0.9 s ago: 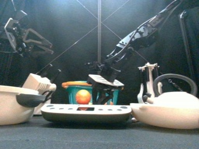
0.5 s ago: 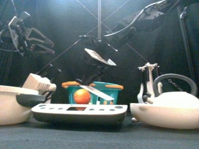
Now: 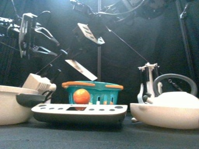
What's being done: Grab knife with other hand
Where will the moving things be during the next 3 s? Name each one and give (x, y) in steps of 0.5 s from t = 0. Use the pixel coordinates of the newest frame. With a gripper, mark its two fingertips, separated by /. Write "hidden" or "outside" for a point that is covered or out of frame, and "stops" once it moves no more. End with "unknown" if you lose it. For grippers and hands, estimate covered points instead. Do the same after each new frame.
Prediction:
toy cleaver with white blade and black handle: (78, 67) (76, 68) (75, 68) (74, 69) (73, 67) (74, 64) (78, 57)
robot's left gripper: (54, 57)/(57, 43) (59, 58)/(63, 46) (58, 58)/(61, 48) (59, 57)/(60, 50) (59, 46)/(56, 41) (58, 47)/(55, 43) (56, 41)/(52, 36)
robot's right gripper: (70, 52)/(73, 52) (67, 54)/(71, 54) (67, 54)/(71, 54) (67, 51)/(75, 56) (116, 14)/(117, 30) (131, 39)/(132, 56) (107, 44)/(108, 55)

